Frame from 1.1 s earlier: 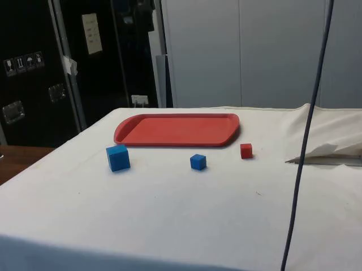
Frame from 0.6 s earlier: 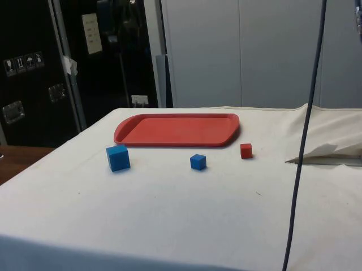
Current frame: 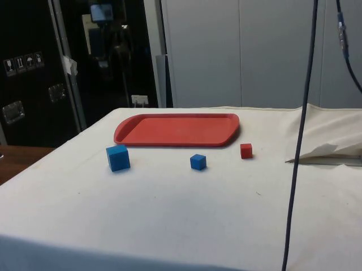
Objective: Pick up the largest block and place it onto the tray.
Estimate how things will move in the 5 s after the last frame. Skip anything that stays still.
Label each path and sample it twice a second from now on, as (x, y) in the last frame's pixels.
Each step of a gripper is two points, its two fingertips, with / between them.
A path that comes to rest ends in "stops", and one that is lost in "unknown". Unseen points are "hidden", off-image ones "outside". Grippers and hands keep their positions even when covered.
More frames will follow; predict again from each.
large blue block: (118, 158) (118, 158) (118, 158) (118, 158) (118, 158) (118, 158) (118, 158) (118, 158) (118, 158) (119, 157) (114, 147)
robot gripper: (105, 76)/(126, 67) (98, 93)/(118, 83) (98, 111)/(119, 100) (100, 127)/(120, 115) (101, 142)/(123, 128) (104, 155)/(127, 140) (107, 163)/(132, 147) (105, 164)/(131, 149) (106, 163)/(130, 151) (108, 162)/(126, 151) (103, 151)/(122, 141)

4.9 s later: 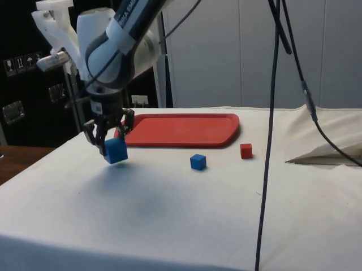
large blue block: (115, 151) (111, 131) (110, 113) (118, 102) (131, 97) (145, 95) (157, 98) (167, 103) (172, 115) (174, 122) (174, 124)
robot gripper: (104, 155)/(123, 145) (99, 135)/(118, 126) (98, 117)/(117, 109) (107, 106)/(125, 98) (121, 100)/(138, 93) (135, 98)/(151, 91) (147, 101)/(162, 95) (158, 107)/(173, 100) (163, 118)/(177, 111) (165, 126)/(179, 118) (162, 126)/(180, 118)

